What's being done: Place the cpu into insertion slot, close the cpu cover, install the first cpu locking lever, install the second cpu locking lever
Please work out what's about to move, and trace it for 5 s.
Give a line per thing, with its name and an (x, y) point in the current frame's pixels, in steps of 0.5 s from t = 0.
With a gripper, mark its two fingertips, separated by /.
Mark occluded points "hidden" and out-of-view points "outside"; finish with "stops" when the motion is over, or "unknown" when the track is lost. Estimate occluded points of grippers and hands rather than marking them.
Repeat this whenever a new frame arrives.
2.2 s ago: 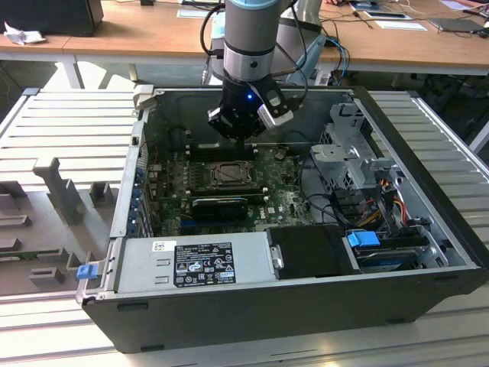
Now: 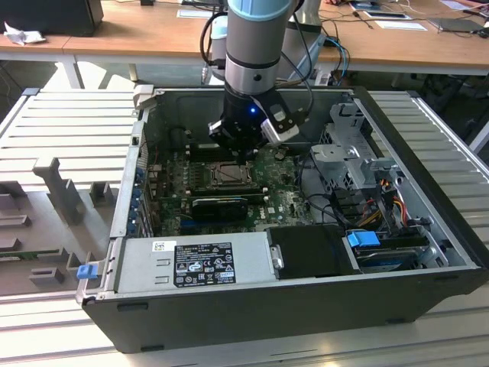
metal CPU locking lever: (231, 177) (231, 177) (231, 177) (231, 178) (231, 180) (230, 183) stops
gripper: (241, 164)/(241, 164) (241, 167)/(241, 168) (242, 171)/(241, 171) (242, 177)/(241, 177) (228, 178)/(227, 178) (221, 180)/(221, 180) (220, 179)/(220, 179) (219, 182)/(219, 182) (216, 183)/(216, 183) stops

